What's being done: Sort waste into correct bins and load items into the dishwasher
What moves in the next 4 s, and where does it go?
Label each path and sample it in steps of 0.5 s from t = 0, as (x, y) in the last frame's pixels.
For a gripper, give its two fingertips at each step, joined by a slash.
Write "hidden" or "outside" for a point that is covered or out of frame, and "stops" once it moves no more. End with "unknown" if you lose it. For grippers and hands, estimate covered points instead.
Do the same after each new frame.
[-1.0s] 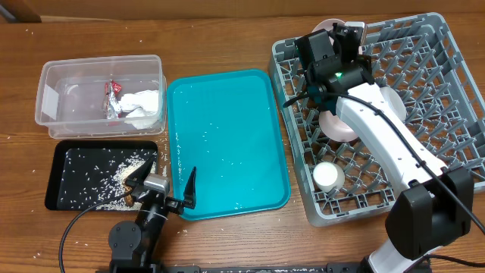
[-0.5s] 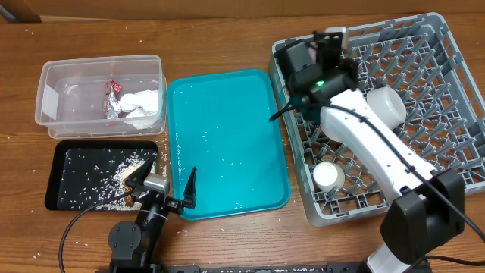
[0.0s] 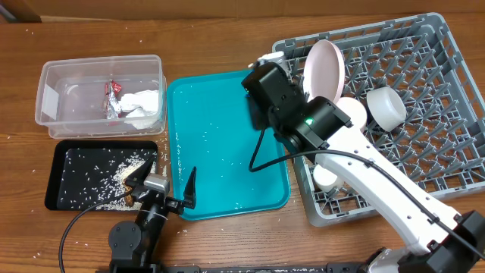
robot's right gripper: (251, 106)/(276, 98) (218, 128)/(255, 113) (304, 114)/(354, 104) (342, 102)/(387, 104) (343, 150)/(381, 150) stops

